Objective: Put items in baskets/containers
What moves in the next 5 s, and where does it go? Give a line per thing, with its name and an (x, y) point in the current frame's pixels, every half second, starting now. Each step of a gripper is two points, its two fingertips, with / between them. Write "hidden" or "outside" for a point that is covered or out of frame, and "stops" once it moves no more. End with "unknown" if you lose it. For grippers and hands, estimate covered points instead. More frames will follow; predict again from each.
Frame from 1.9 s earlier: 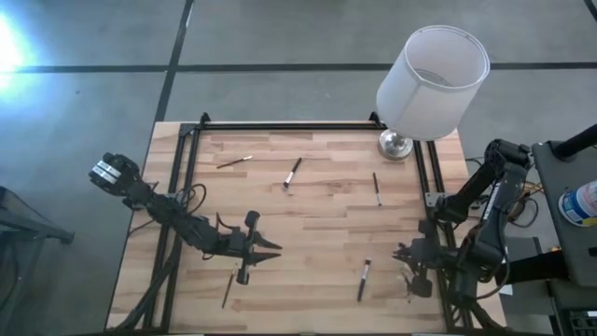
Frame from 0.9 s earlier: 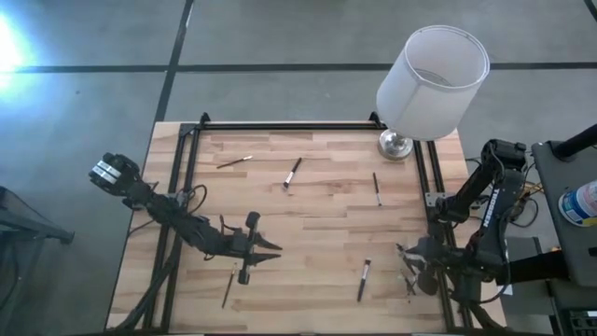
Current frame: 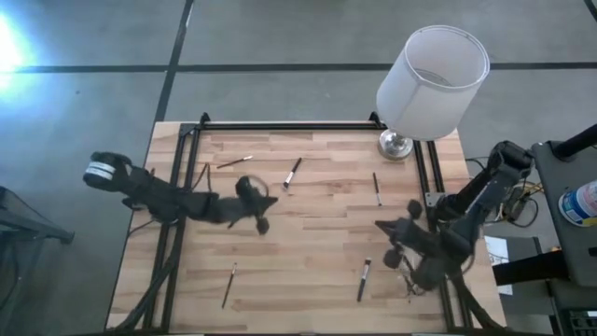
thick black and silver makeup brush: (293, 173) (293, 173) (293, 173) (293, 173) (294, 173) (293, 174) (291, 174) (289, 175) (287, 183) (284, 190) (283, 198)
robot's left gripper: (277, 200)/(277, 200) (280, 182)/(283, 186) (283, 178)/(287, 182) (284, 178)/(288, 182) (286, 184)/(289, 188) (288, 185)/(291, 189) (284, 187)/(284, 187) (281, 190)/(281, 190) (280, 203)/(280, 203) (277, 208)/(277, 208) (272, 211)/(272, 211)
robot's right gripper: (375, 222)/(376, 222) (352, 216)/(352, 216) (348, 216)/(348, 216) (348, 216)/(348, 216) (348, 217)/(348, 217) (348, 217)/(348, 217) (348, 218)/(348, 218) (348, 218)/(348, 218) (348, 218)/(348, 218) (347, 219)/(347, 219) (340, 216)/(340, 216)

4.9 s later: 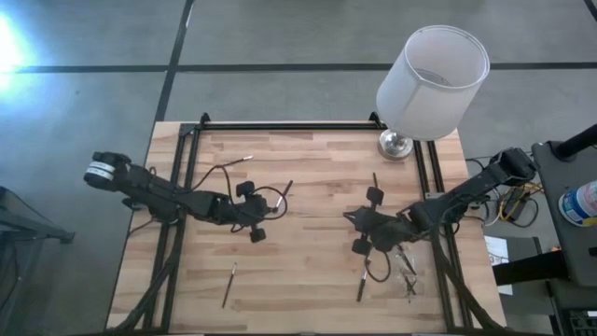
thick black and silver makeup brush: (283, 196) (285, 205) (290, 211) (293, 214) (296, 218) (297, 221) (301, 223) (329, 231) (381, 244) (409, 253) (409, 261)
robot's left gripper: (272, 209)/(272, 209) (272, 217)/(272, 217) (274, 223)/(274, 223) (276, 226)/(276, 226) (279, 229)/(279, 229) (280, 230)/(280, 230) (282, 228)/(282, 229) (275, 226)/(275, 230) (265, 225)/(264, 228) stops
robot's right gripper: (344, 214)/(344, 214) (329, 221)/(329, 221) (324, 227)/(324, 227) (312, 236)/(312, 229) (296, 237)/(296, 225) (289, 226)/(289, 218) (291, 222)/(291, 220) (316, 233)/(316, 231) (370, 244)/(371, 242) (399, 253)/(400, 252) (403, 263)/(403, 260)

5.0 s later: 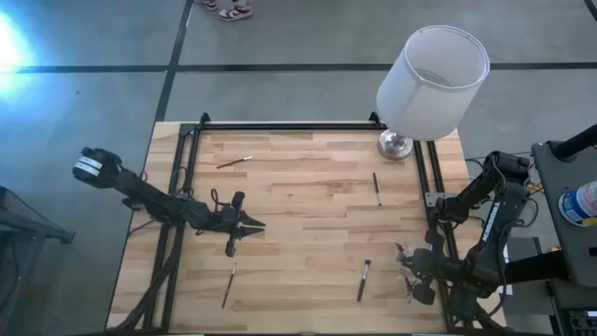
thin black makeup brush: (235, 161) (235, 161) (235, 161) (235, 161) (235, 161) (235, 161) (233, 161) (231, 163) (229, 168) (237, 177) (248, 187)
robot's left gripper: (265, 226)/(265, 229) (265, 226)/(265, 229) (266, 227)/(266, 231) (270, 224)/(270, 227) (257, 178)/(257, 178) (245, 155)/(247, 157) (252, 152)/(254, 154) (247, 155)/(248, 157) (245, 159)/(246, 161) (245, 163)/(246, 164) (262, 176)/(262, 176)
robot's right gripper: (403, 263)/(403, 260) (404, 265)/(407, 257) (396, 252)/(398, 247) (368, 221)/(368, 221) (342, 225)/(342, 224) stops

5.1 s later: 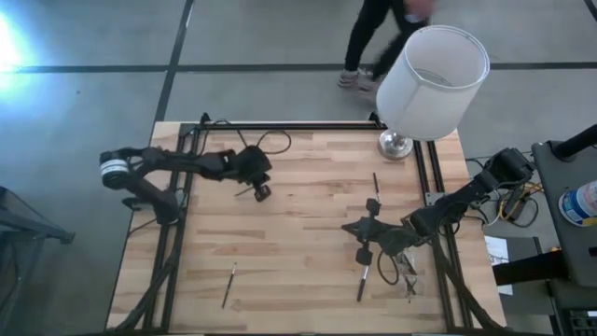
thin black makeup brush: (250, 189) (275, 203) (281, 217) (280, 218) (282, 220) (294, 230) (356, 248) (387, 242) (395, 234) (398, 235) (403, 237)
robot's left gripper: (268, 177)/(268, 177) (285, 191)/(285, 191) (285, 208)/(285, 208) (284, 213)/(284, 213) (284, 213)/(284, 213) (283, 216)/(282, 219) (275, 225)/(274, 229) stops
robot's right gripper: (341, 227)/(341, 227) (334, 225)/(334, 225) (297, 217)/(299, 212) (280, 220)/(282, 212) (277, 217)/(277, 216) (287, 229)/(287, 228) (350, 254)/(350, 254) (385, 245)/(385, 244) (391, 231)/(391, 231) (393, 233)/(393, 233) (398, 234)/(398, 233)

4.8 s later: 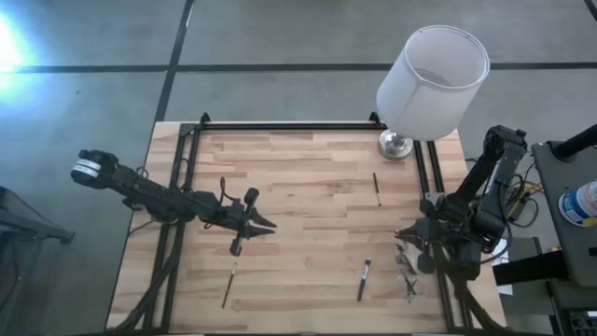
thin black makeup brush: (400, 236) (405, 239) (408, 244) stops
robot's left gripper: (275, 227)/(274, 231) (275, 227)/(274, 231) (275, 227)/(274, 231) (276, 224)/(275, 228) (279, 221)/(279, 221) (276, 226)/(276, 226) (275, 231)/(275, 231) (258, 241)/(258, 241) (239, 263)/(240, 266) (232, 266)/(236, 271) (234, 259)/(237, 264)
robot's right gripper: (395, 236)/(395, 235) (398, 234)/(398, 234) (401, 234)/(401, 233) (402, 240)/(403, 235) (393, 224)/(393, 224) (387, 227)/(387, 226) (361, 238)/(361, 238) (345, 221)/(345, 221) (333, 227)/(333, 227) (328, 230)/(328, 230) (328, 230)/(328, 230)

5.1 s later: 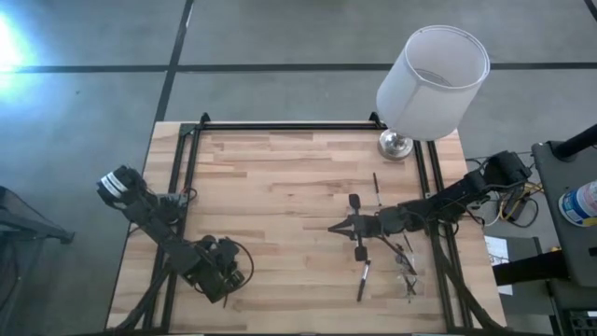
thin black makeup brush: (229, 286) (229, 290) (229, 294) (229, 297) (228, 298) (227, 294) (254, 266) (277, 247) (285, 245) (288, 252) (290, 256)
robot's left gripper: (234, 259)/(237, 263) (234, 265)/(235, 265) (239, 273)/(239, 273) (232, 274)/(237, 281) (232, 274)/(234, 277) (239, 274)/(239, 274) (275, 255)/(275, 255) (294, 235)/(294, 235) (309, 232)/(309, 232) (297, 241)/(297, 244) (306, 250)/(306, 255)
robot's right gripper: (328, 230)/(328, 230) (328, 230)/(328, 230) (328, 230)/(328, 230) (328, 230)/(328, 230) (328, 230)/(328, 230) (328, 230)/(328, 230) (328, 230)/(328, 230) (329, 231)/(329, 231) (322, 241)/(322, 241) stops

